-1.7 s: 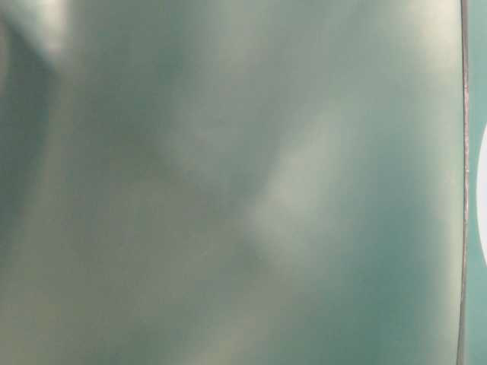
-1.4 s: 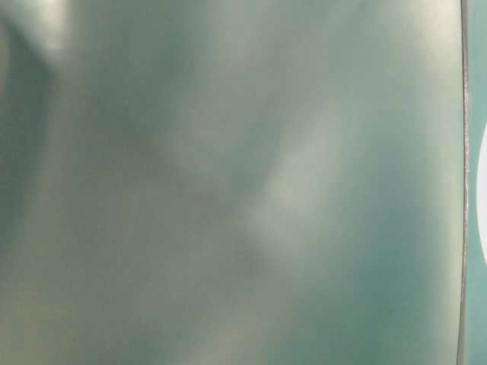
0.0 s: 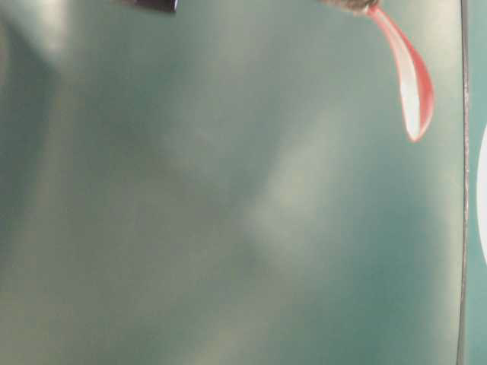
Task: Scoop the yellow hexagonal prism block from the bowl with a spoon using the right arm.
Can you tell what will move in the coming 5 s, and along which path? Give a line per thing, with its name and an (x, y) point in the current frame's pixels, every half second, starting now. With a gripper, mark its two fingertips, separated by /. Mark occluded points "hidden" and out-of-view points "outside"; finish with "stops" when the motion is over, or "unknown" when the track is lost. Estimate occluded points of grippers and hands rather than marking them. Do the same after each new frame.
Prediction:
red spoon: (399, 44) (431, 63) (463, 82) (479, 90) (485, 98) (485, 121) (484, 156) (480, 186) (438, 189) (328, 179) (284, 173)
black robot gripper: (367, 11)/(377, 5) (405, 42)/(411, 37) (444, 74)/(445, 70) (471, 88)/(472, 83) (485, 102)/(485, 97) (484, 125)/(484, 120) (477, 155)/(478, 149) (467, 178)/(469, 173) (419, 175)/(423, 169) (312, 159)/(320, 152) (270, 150)/(281, 143)

